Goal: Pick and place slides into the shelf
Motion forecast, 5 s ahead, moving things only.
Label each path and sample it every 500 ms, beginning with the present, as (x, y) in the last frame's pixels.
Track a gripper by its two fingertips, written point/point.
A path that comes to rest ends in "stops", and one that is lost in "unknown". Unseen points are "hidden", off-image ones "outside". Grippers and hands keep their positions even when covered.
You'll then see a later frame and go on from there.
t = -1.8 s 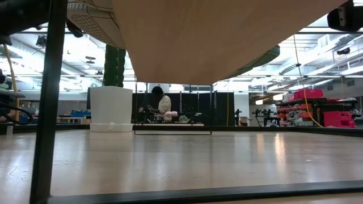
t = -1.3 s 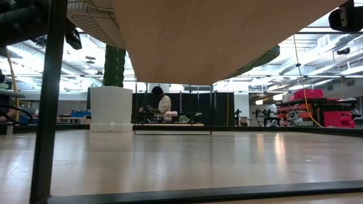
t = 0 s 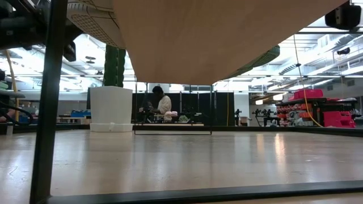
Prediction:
robot's right gripper: (291, 3)/(291, 3) outside (291, 4)/(291, 4) (285, 14)/(285, 14) (286, 9)/(286, 9) (286, 28)/(286, 28) (281, 36)/(281, 36) (283, 44)/(283, 44) (281, 58)/(281, 58) (278, 65)/(278, 65) (278, 64)/(278, 65)

